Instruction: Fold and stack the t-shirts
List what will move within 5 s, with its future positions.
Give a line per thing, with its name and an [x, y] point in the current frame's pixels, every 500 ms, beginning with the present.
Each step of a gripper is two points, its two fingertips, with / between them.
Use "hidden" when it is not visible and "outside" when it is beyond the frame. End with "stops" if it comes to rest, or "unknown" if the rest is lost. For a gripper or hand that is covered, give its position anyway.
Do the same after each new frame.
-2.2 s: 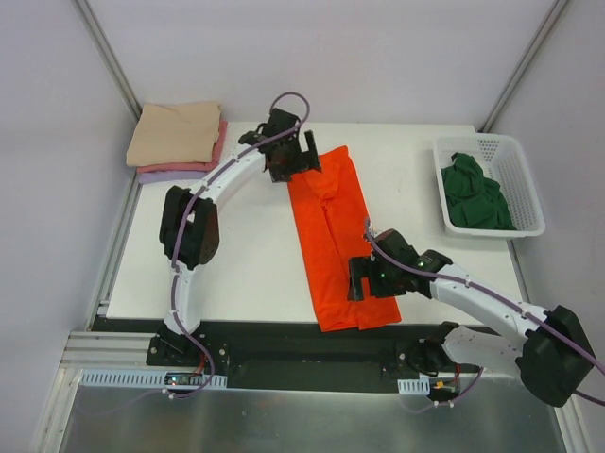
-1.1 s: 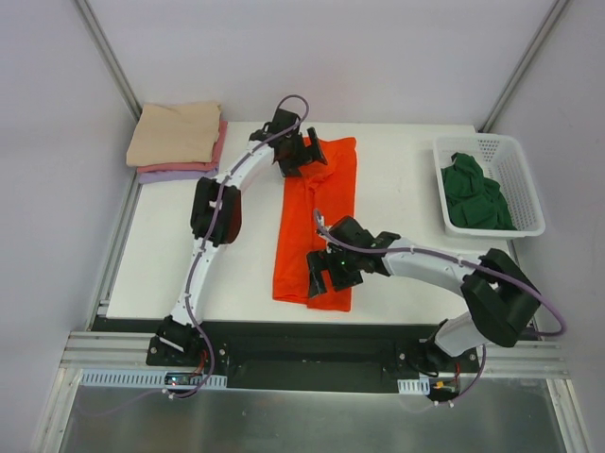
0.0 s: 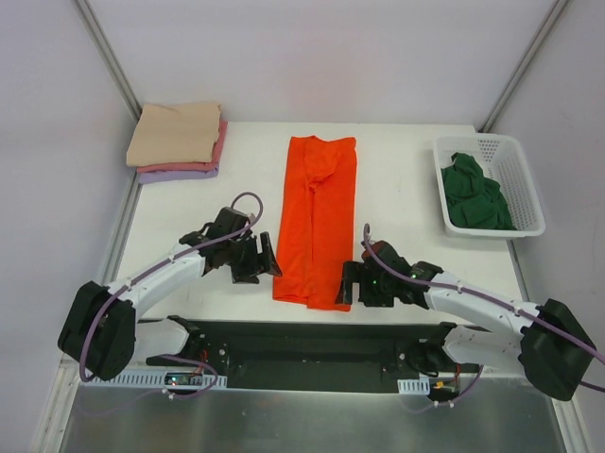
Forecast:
orange t-shirt: [317, 225] [317, 225] [317, 226] [318, 227] [314, 231] [316, 208] [316, 200] [314, 192] stops
robot's left gripper: [260, 280]/[281, 273] [278, 293]/[283, 292] [278, 295]/[280, 295] [280, 298]/[281, 298] [278, 302]/[279, 302] [290, 250]/[291, 250] [284, 205]/[285, 204] [285, 191]/[285, 191] [283, 192]/[284, 191] [258, 202]/[288, 193] [263, 234]/[284, 225]
robot's right gripper: [337, 302]/[365, 304] [332, 298]/[360, 305] [331, 298]/[357, 305] [345, 311]/[347, 311] [344, 308]/[344, 308] [338, 242]/[338, 242] [344, 202]/[344, 202] [345, 194]/[345, 194] [344, 195]/[346, 195] [335, 199]/[360, 204] [342, 235]/[367, 242]

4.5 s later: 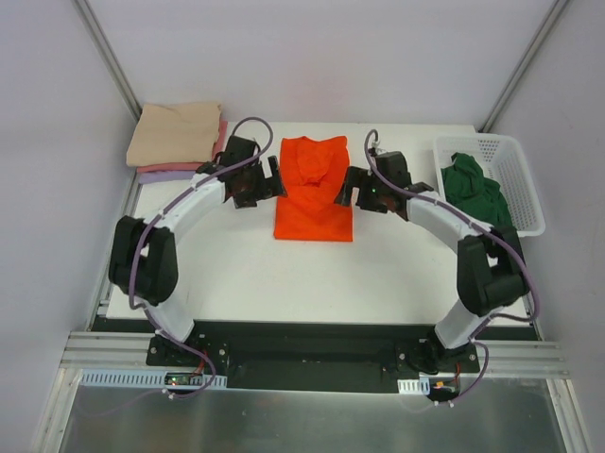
orange t-shirt: [314, 190] [314, 190] [314, 190] [314, 190] [314, 190] [311, 203] [307, 230] [303, 258] [306, 256] [311, 250] [310, 246]
robot's left gripper: [258, 204]/[287, 195] [264, 234]/[283, 226] [277, 238]/[278, 237] [277, 238]/[278, 237] [277, 237]/[278, 237] [265, 246]/[266, 246] [248, 257]/[249, 257] [248, 252]/[249, 251] [260, 221]/[261, 220] [277, 205]/[278, 204] [284, 207]/[289, 206]
robot's right gripper: [335, 201]/[361, 206] [342, 234]/[367, 242] [342, 232]/[367, 241] [340, 237]/[359, 244] [346, 239]/[350, 240] [342, 248]/[342, 248] [329, 281]/[329, 281] [340, 272]/[340, 272] [352, 250]/[352, 250] [359, 242]/[359, 242] [362, 243]/[366, 245]

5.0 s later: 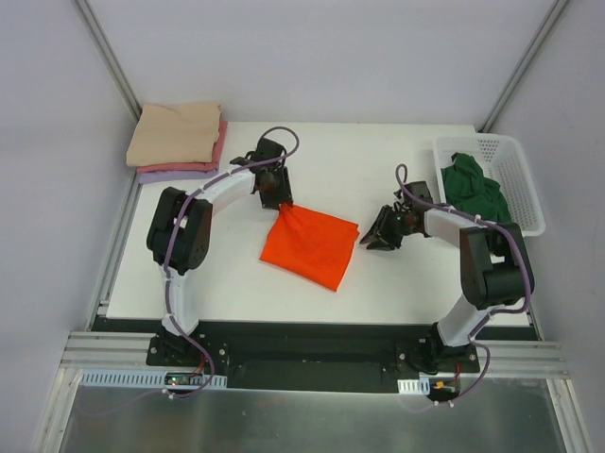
orange t-shirt: [310, 245] [310, 245] [310, 245] [313, 248] [319, 257] [321, 257] [326, 256] [327, 254] [273, 202] [220, 148] [205, 117]
robot's left gripper: [281, 207]/[292, 205] [275, 197]/[304, 191] [292, 213]/[320, 206] [281, 224]/[308, 216] [266, 227]/[296, 220] [262, 257]/[289, 248] [288, 254]/[304, 250] [296, 242]/[297, 242] [240, 182]/[241, 182] [206, 130]/[207, 131] [198, 95]/[199, 96]
robot's right gripper: [361, 241]/[367, 246] [344, 225]/[364, 235] [323, 222]/[343, 232] [325, 220]/[346, 229] [336, 221]/[363, 223] [375, 244]/[404, 252] [378, 247]/[408, 255] [387, 247]/[417, 253] [389, 249]/[420, 254] [390, 254]/[420, 259] [389, 262]/[420, 267]

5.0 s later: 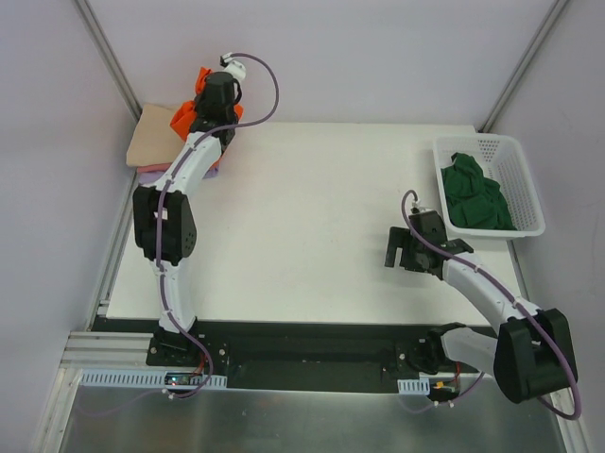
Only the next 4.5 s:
orange t-shirt: [205, 117] [204, 114] [198, 117] [190, 123] [186, 127] [181, 129] stops
robot's left gripper: [198, 97]/[199, 98] [198, 90]/[199, 91] [182, 99]/[183, 100] [169, 102]/[171, 103] [161, 109]/[163, 110] [156, 115]/[157, 115] [132, 108]/[164, 112] [163, 103]/[201, 99] [207, 241]/[238, 232] unknown
robot's right gripper: [389, 261]/[419, 266] [390, 260]/[420, 266] [391, 259]/[421, 267] [394, 257]/[425, 264] [394, 259]/[426, 266] [396, 257]/[427, 265] [400, 256]/[432, 264] [404, 248]/[436, 257] [398, 251]/[429, 257] unknown

